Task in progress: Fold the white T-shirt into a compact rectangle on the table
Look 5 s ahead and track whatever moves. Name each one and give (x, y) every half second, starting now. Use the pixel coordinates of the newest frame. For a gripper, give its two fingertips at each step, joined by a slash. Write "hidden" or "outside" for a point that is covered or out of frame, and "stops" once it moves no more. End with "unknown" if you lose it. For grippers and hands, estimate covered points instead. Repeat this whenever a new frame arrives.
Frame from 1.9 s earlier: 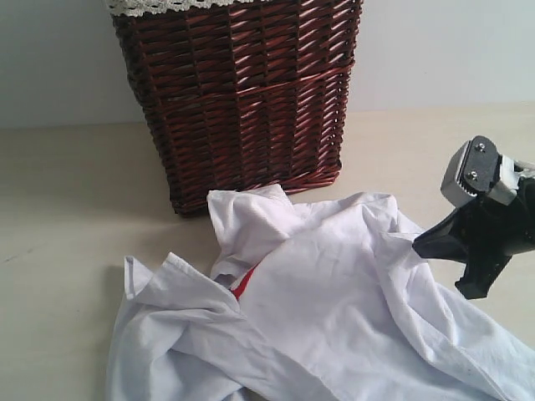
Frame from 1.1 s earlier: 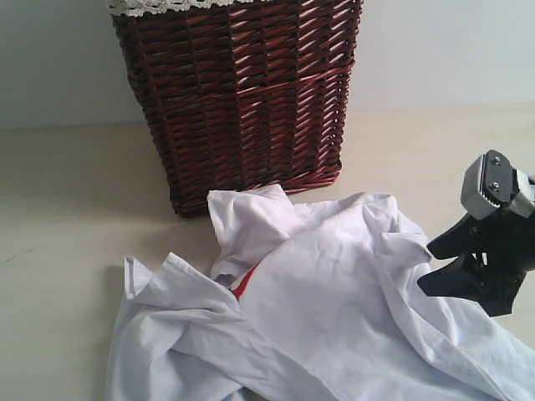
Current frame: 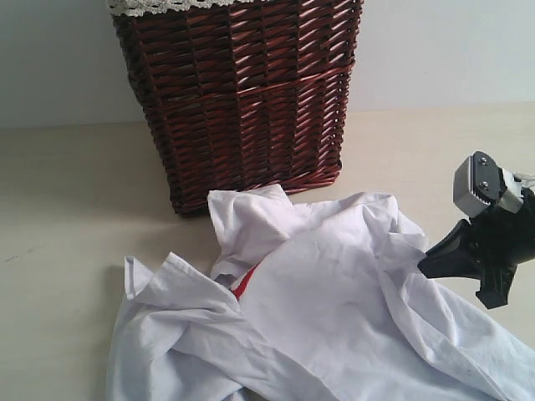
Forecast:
white T-shirt with red lettering: (311, 317) (328, 309) (361, 292) (361, 296) (361, 296) (398, 292) (415, 291) (415, 291) (415, 290) (418, 289) (425, 286)
robot's right gripper: (420, 270)/(420, 268) (479, 201)/(480, 199) outside (527, 137)/outside (441, 333)/(441, 332) (519, 327)/(519, 327) outside (354, 276)/(361, 238) (318, 315)/(322, 288) (315, 315)/(315, 313) (404, 390)/(403, 388)

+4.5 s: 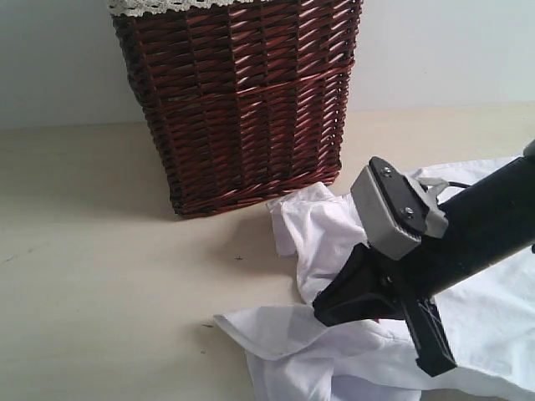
white T-shirt with red lettering: (418, 289) (425, 286) (418, 287) (413, 296) (410, 301) (412, 299) (419, 294) (425, 290) stops
robot's right gripper: (315, 315)/(315, 313) (404, 390)/(403, 388) (440, 354)/(439, 350) outside/(529, 339) (497, 231)/(497, 230) (510, 317)/(510, 317) outside outside outside outside (519, 143)/(519, 143)

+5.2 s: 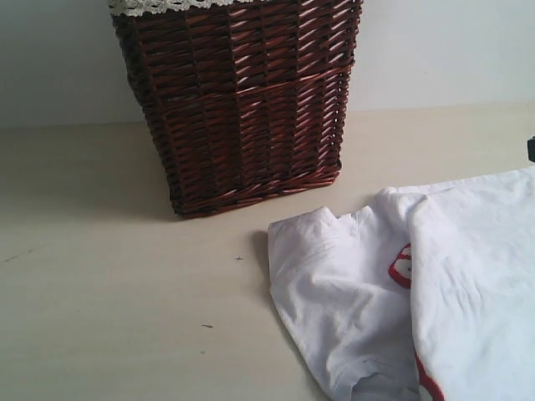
white T-shirt with red lettering: (426, 289) (426, 289) (426, 289) (426, 289) (426, 289) (426, 289) (426, 289) (426, 289) (426, 289) (426, 289) (412, 286)
robot's left gripper: outside outside (292, 208)/(292, 209) (343, 265)/(343, 265) (317, 263)/(318, 263) (315, 294)/(315, 294) (315, 294)/(315, 294) (279, 265)/(279, 265) (308, 267)/(309, 267) (342, 323)/(343, 323) (283, 293)/(284, 293)
robot's right gripper: (529, 144)/(529, 144) outside (533, 146)/(533, 145) (518, 145)/(518, 145) (520, 145)/(520, 145) outside outside stops

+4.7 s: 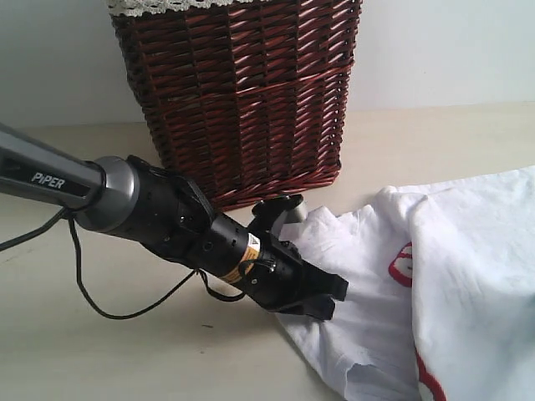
white T-shirt with red lettering: (426, 289) (403, 284) (397, 285) (391, 286) (387, 287) (385, 290) (382, 292) (377, 293) (371, 295) (366, 296) (366, 296)
robot's left gripper: (330, 316)/(331, 316) (247, 266)/(248, 266) (241, 233)/(241, 233) (334, 330)/(334, 330) (303, 332)/(304, 332) (302, 355)/(302, 355) (282, 366)/(283, 366) (233, 358)/(234, 358) (127, 356)/(128, 356) (115, 288)/(115, 289) outside

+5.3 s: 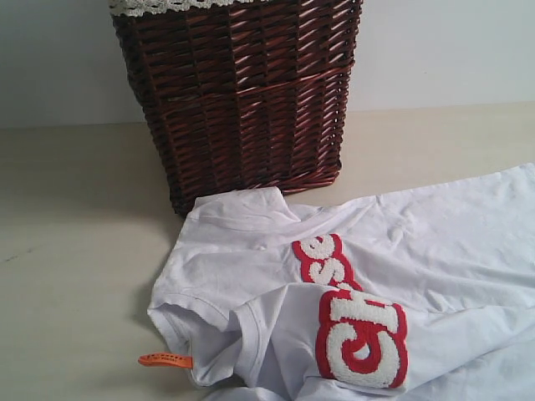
robot's left gripper: outside outside outside outside outside outside outside (13, 199)/(29, 204) (14, 200)/(31, 205) (93, 257)/(107, 262) (170, 356)/(181, 366)

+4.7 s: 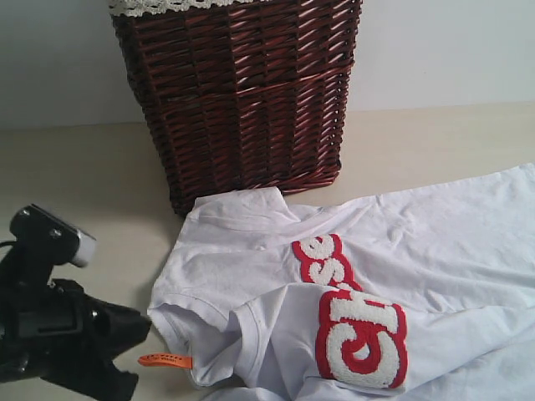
robot's left gripper: (136, 314)/(148, 323) (202, 377)/(213, 387) (203, 377)/(238, 393) outside outside outside outside outside (201, 287)/(203, 290) outside outside

